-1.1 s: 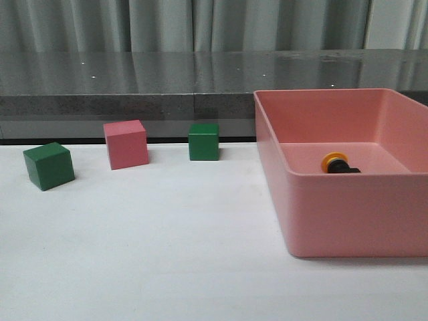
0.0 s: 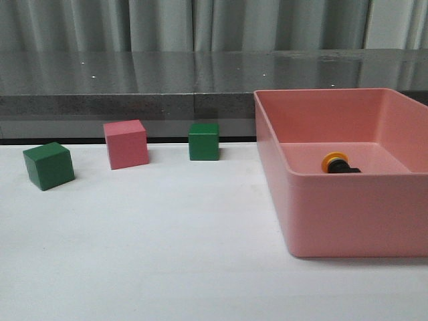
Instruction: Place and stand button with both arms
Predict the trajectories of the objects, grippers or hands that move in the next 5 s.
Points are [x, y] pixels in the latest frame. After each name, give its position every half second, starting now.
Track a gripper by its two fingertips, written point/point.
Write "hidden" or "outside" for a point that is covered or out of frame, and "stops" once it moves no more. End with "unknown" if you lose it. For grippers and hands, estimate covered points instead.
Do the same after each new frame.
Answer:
yellow-capped push button: [343, 169] [343, 169] [343, 169] [344, 169] [327, 120] [249, 81] [144, 142] [125, 208] [125, 210] stops
robot's right gripper: outside [395, 62]/[396, 62] [334, 129]/[381, 128] [326, 180]/[372, 179] [335, 166]/[363, 166] [238, 54]/[259, 48] [126, 176]/[135, 156] [123, 215]/[131, 193] [118, 210]/[130, 180] [185, 46]/[188, 44] outside

